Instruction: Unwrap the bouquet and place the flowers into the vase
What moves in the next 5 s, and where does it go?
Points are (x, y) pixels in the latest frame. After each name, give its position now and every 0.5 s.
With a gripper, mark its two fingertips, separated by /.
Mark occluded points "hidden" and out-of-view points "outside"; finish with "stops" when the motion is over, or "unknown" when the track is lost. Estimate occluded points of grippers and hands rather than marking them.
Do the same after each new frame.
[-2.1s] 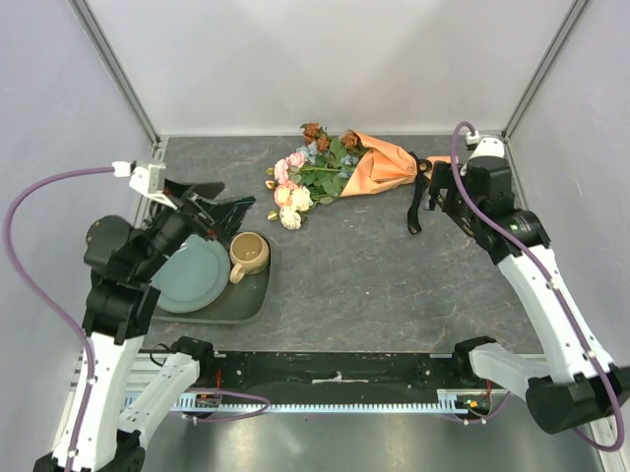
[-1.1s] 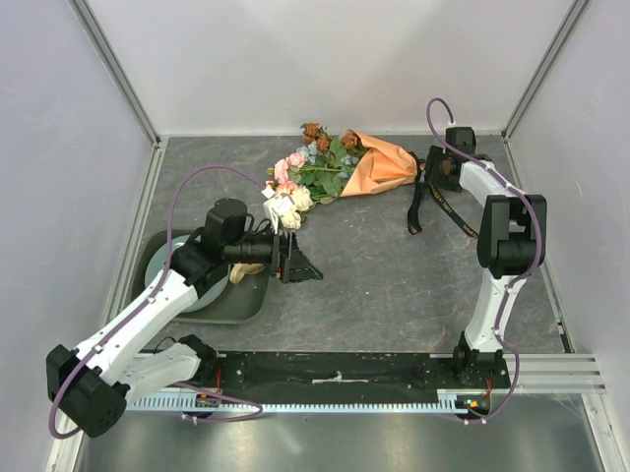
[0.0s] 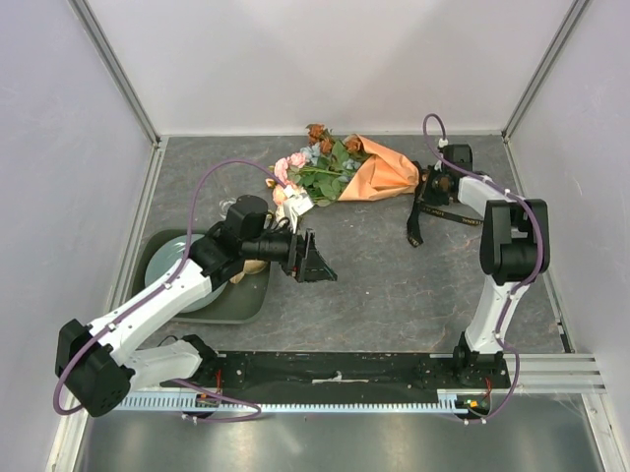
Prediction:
orange wrapping paper: (397, 175) (398, 181) (398, 181) (398, 181) (398, 181) (398, 183) (397, 188) stops
black ribbon with gold lettering: (430, 206) (430, 213) (431, 213) (431, 213) (431, 213) (430, 216) (430, 221) (428, 222) (427, 222) (427, 222) (425, 217)
robot's left gripper: (325, 266)/(336, 276) (338, 277)/(351, 290) (365, 278)/(378, 291) (372, 277)/(385, 288) (382, 268)/(396, 278) (402, 223)/(418, 229) (394, 209)/(409, 210) (397, 211)/(410, 215) (391, 208)/(402, 211) (397, 207)/(407, 209) (389, 205)/(399, 204)
robot's right gripper: (420, 201)/(420, 201) (415, 200)/(431, 206) (425, 172)/(439, 176) (426, 183)/(437, 186) (431, 188)/(431, 188) (427, 187)/(427, 187) (419, 185)/(420, 185) (428, 200)/(443, 206) (423, 214)/(431, 216) (420, 221)/(428, 222) (423, 211)/(423, 211)

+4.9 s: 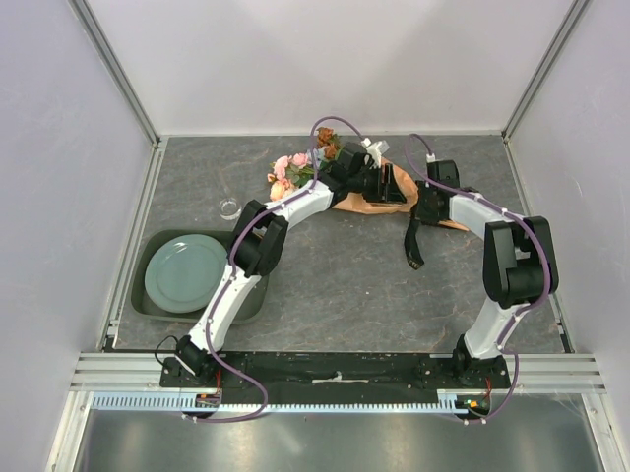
black ribbon with gold lettering: (426, 222) (421, 205) (448, 156) (449, 157) (413, 211) (406, 235) (401, 254) (401, 254) (401, 254) (401, 253) (403, 247)
robot's left gripper: (395, 201)/(404, 201) (387, 205)/(396, 204) (387, 205)/(396, 204) (387, 206)/(396, 204) (385, 206)/(398, 203) (385, 198)/(399, 198) (358, 250)/(371, 256) (346, 262)/(355, 273) (346, 266)/(356, 276) (376, 244)/(389, 247) (392, 205)/(406, 206)
robot's right gripper: (422, 217)/(422, 217) (441, 183)/(441, 183) (477, 111)/(477, 111) (479, 119)/(479, 119) (423, 196)/(423, 196) (406, 246)/(420, 251) (416, 196)/(434, 202) (412, 181)/(424, 181) (417, 189)/(428, 188) (429, 178)/(429, 178) (440, 148)/(440, 148)

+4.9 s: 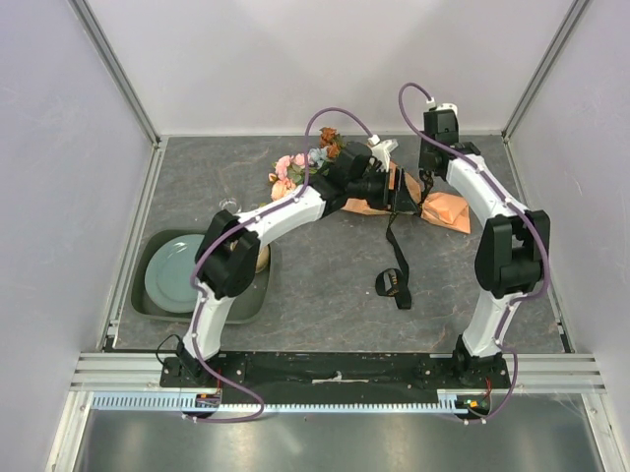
orange wrapping paper: (398, 192) (401, 179) (401, 175) (401, 173) (399, 182) (398, 186) stops
black ribbon with gold lettering: (402, 252) (406, 235) (407, 236) (408, 236) (405, 246) stops
robot's left gripper: (401, 206)/(415, 208) (371, 207)/(385, 205) (375, 209)/(388, 209) (384, 202)/(397, 202) (380, 208)/(393, 208) (380, 191)/(391, 191) (375, 201)/(385, 199) (373, 203)/(383, 200) stops
robot's right gripper: (433, 162)/(433, 162) (452, 122)/(452, 122) (436, 137)/(461, 140) (417, 143)/(433, 148) (407, 175)/(419, 181) (424, 182)/(431, 186) (422, 196)/(424, 197) (416, 195)/(419, 195) (414, 194)/(415, 195) (411, 196)/(411, 196) (407, 185)/(407, 185)

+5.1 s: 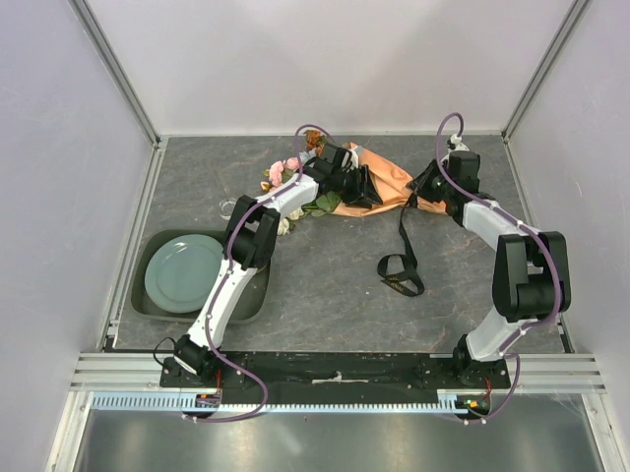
robot's right gripper: (409, 185)/(409, 185) (409, 196)/(418, 199) (412, 198)/(412, 199) (409, 193)/(414, 194) (409, 191)/(413, 193) (408, 191)/(413, 192) (412, 192)/(418, 194) (406, 194)/(408, 194) (402, 192)/(402, 192) (402, 194)/(406, 195) (397, 198)/(397, 198)

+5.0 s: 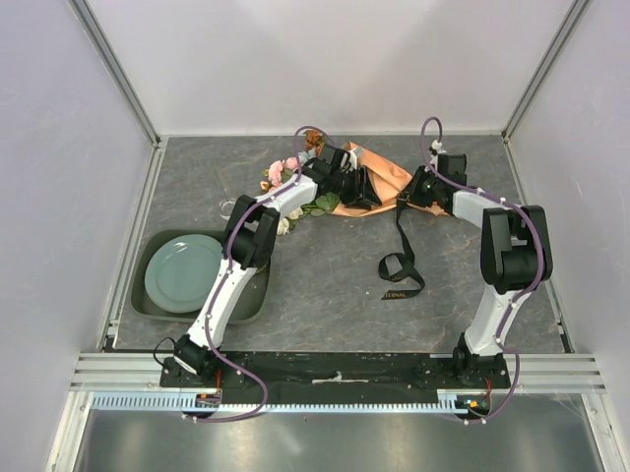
black ribbon with gold lettering: (404, 252) (397, 227) (409, 173) (433, 112) (447, 90) (435, 97) (462, 93) (447, 113) (413, 132) (325, 228) (292, 285)
robot's left gripper: (370, 208)/(379, 205) (370, 209)/(379, 205) (370, 209)/(379, 206) (371, 209)/(381, 205) (370, 206)/(383, 202) (374, 176)/(386, 175) (407, 221)/(416, 228) (420, 211)/(428, 223) (409, 227)/(409, 227) (304, 228)/(304, 228) (299, 246)/(299, 246)
robot's right gripper: (398, 197)/(399, 197) (386, 175)/(386, 175) (406, 107)/(406, 107) outside outside outside outside outside (468, 8)/(468, 8) (319, 166)/(319, 166) (292, 284)/(292, 284)

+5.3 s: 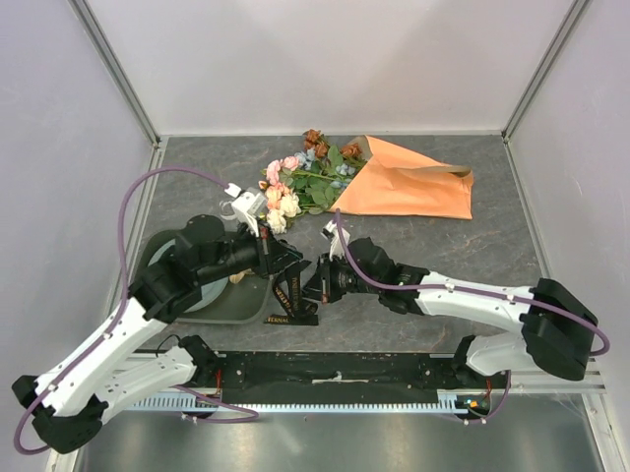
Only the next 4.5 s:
orange wrapping paper: (404, 181) (407, 179) (410, 173) (414, 163) stops
black ribbon with gold lettering: (292, 300) (292, 310) (293, 315) (298, 306) stops
robot's left gripper: (302, 253)/(302, 253) (302, 266)/(302, 266) (287, 280)/(299, 281) (285, 273)/(304, 278) (283, 279)/(298, 291) (281, 284)/(297, 299) (284, 281)/(301, 297) (293, 284)/(309, 299) (300, 283)/(314, 298) (296, 288)/(308, 305)
robot's right gripper: (298, 294)/(298, 294) (301, 307)/(301, 307) (293, 317)/(302, 314) (333, 240)/(355, 243) (404, 141)/(427, 151) (395, 141)/(418, 139) (402, 136)/(424, 127) (427, 140)/(449, 138) (420, 157)/(433, 158) (422, 162)/(422, 162)

